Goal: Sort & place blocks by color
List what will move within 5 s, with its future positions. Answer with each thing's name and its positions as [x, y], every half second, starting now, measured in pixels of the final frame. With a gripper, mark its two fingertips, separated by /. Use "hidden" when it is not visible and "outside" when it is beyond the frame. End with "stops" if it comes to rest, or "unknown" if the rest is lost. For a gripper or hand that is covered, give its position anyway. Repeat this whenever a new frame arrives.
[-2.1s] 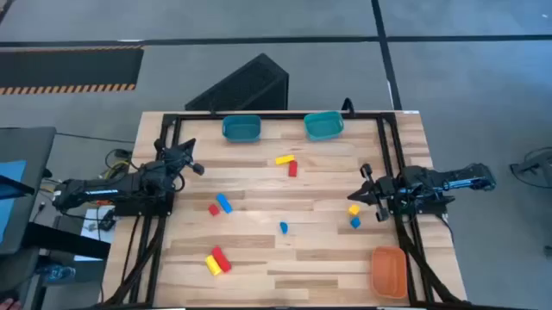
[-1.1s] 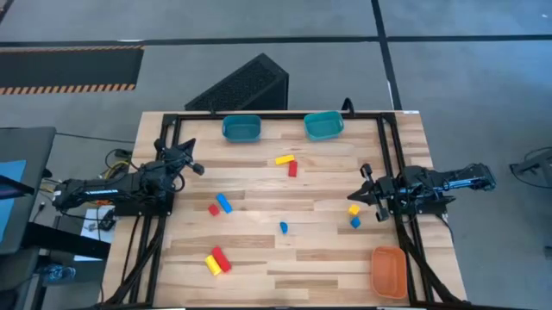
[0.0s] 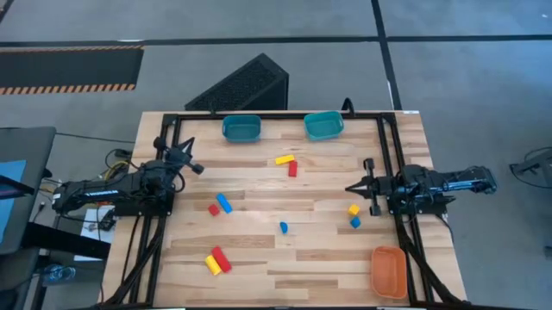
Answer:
robot's left gripper: [194, 138]/[194, 138] [204, 143]/[204, 143] [210, 144]/[210, 144] [225, 138]/[228, 142] [235, 139]/[239, 145] [235, 128]/[239, 135] [234, 127]/[237, 134] [233, 128]/[237, 135] [234, 129]/[238, 136] [237, 137]/[240, 144] [238, 126]/[241, 132]
robot's right gripper: [345, 190]/[345, 189] [355, 158]/[355, 156] [358, 138]/[358, 138] [345, 144]/[345, 144] [350, 187]/[353, 186] [348, 219]/[358, 214] [351, 226]/[363, 219] [351, 228]/[362, 221] [350, 224]/[357, 218] [335, 225]/[341, 221] [295, 174]/[300, 171]

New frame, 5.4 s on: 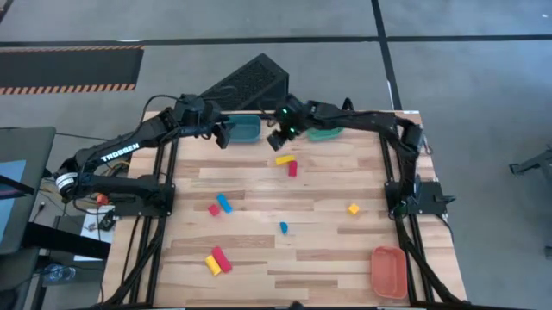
robot's left gripper: [230, 119]/[234, 124] [226, 119]/[230, 124] [225, 118]/[229, 123] [223, 117]/[228, 121] [223, 117]/[229, 121] [223, 117]/[229, 122] [227, 129]/[231, 134] [232, 150]/[235, 156] [221, 158]/[223, 164] [219, 175]/[218, 180] [219, 184]/[219, 190]
robot's right gripper: [267, 141]/[271, 138] [247, 138]/[250, 134] [245, 130]/[248, 126] [248, 123]/[253, 118] [247, 124]/[253, 118] [249, 120]/[255, 114] [264, 126]/[270, 119] [261, 153]/[268, 146] [261, 176]/[269, 170] [254, 216]/[263, 209] [276, 238]/[285, 232]

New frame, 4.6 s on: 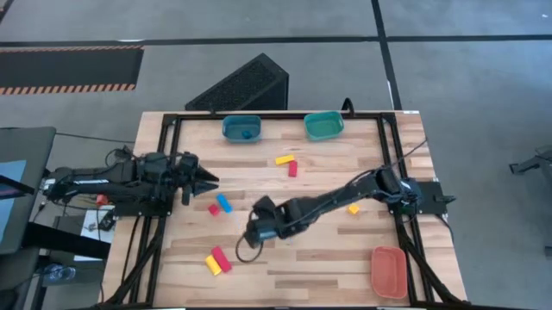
blue half-round block: hidden hidden [284, 227] [284, 227] [284, 227] [284, 227] [284, 228] [285, 229] [283, 223] [276, 194] [269, 170]
robot's left gripper: [219, 181]/[219, 187] [219, 177]/[220, 183] [218, 158]/[220, 165] [216, 156]/[217, 164] [215, 155]/[216, 163] [217, 148]/[220, 155] [217, 147]/[221, 153] [217, 146]/[220, 151] [217, 147]/[220, 152] [228, 161]/[230, 164] [252, 164]/[254, 167]
robot's right gripper: [257, 224]/[266, 217] [278, 234]/[287, 229] [260, 205]/[267, 200] [280, 185]/[286, 180] [274, 182]/[278, 178] [281, 226]/[279, 217] [285, 236]/[280, 220] [286, 237]/[279, 221] [282, 233]/[279, 222] [269, 191]/[269, 182] [266, 179]/[265, 169]

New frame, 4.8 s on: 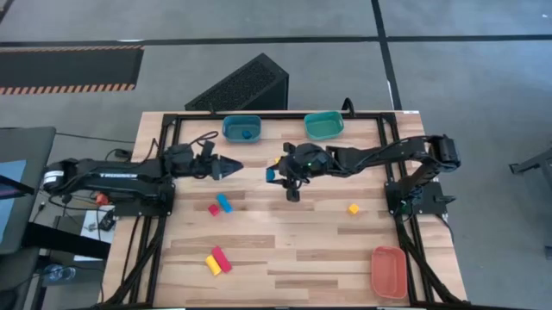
blue half-round block: [270, 175] [267, 164] [268, 164] hidden [269, 152] hidden hidden hidden [236, 137] stops
robot's left gripper: [242, 163]/[244, 165] [267, 165]/[270, 168] [276, 164]/[278, 166] [275, 162]/[277, 163] [273, 155]/[275, 155] [249, 131]/[253, 131] [234, 134]/[238, 136] [236, 123]/[241, 126] [235, 116]/[240, 121] [235, 103]/[238, 106] [223, 125]/[226, 129]
robot's right gripper: [268, 182]/[267, 172] [265, 172]/[264, 162] [265, 171]/[265, 161] [267, 162]/[267, 151] [266, 160]/[268, 148] [281, 158]/[290, 148] [281, 159]/[291, 151] [281, 160]/[291, 153] [276, 163]/[286, 155] [266, 171]/[274, 163] [247, 194]/[252, 184]

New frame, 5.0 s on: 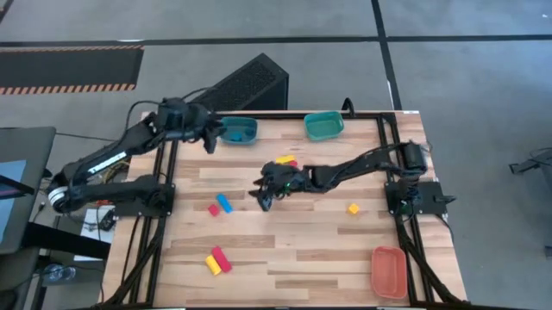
long blue block: [224, 203] [224, 203] [224, 203] [224, 203] [215, 198] [200, 188] [189, 181] stops
red cube: [214, 210] [214, 210] [214, 210] [214, 210] [202, 226] [182, 253] [166, 275] stops
robot's left gripper: [223, 125]/[226, 129] [214, 146]/[218, 155] [218, 149]/[219, 161] [218, 147]/[220, 158] [217, 152]/[219, 163] [215, 149]/[219, 159] [206, 154]/[211, 163] [185, 165]/[194, 170] [189, 171]/[194, 180] [195, 172]/[195, 182] [197, 174]/[194, 184]
robot's right gripper: [247, 194]/[252, 184] [225, 209]/[231, 197] [219, 211]/[227, 200] [232, 212]/[238, 203] [233, 206]/[234, 204] [231, 195]/[232, 193] [202, 196]/[208, 186] [209, 192]/[217, 179] [223, 188]/[230, 174] [233, 197]/[240, 184] [245, 194]/[254, 183]

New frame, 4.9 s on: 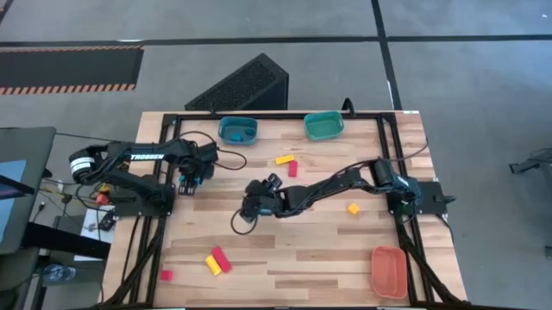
long blue block: [189, 181] [189, 181] [189, 180] [205, 173] [263, 142] [267, 123] [264, 109] [255, 104] [240, 116] [230, 126] [228, 130]
robot's left gripper: [196, 173]/[194, 183] [199, 174]/[198, 185] [198, 178]/[198, 182] [220, 168]/[220, 172] [266, 129]/[267, 131] [270, 111]/[271, 112] [262, 95]/[263, 96] [253, 92]/[255, 92] [230, 84]/[236, 85] [223, 80]/[229, 81] [222, 80]/[229, 82]
robot's right gripper: [243, 196]/[252, 185] [245, 184]/[256, 174] [251, 184]/[263, 175] [298, 173]/[311, 166] [283, 166]/[290, 161] [275, 123]/[283, 112] [254, 114]/[262, 103] [250, 103]/[251, 101] [238, 124]/[239, 122] [233, 127]/[235, 125] [235, 131]/[240, 126]

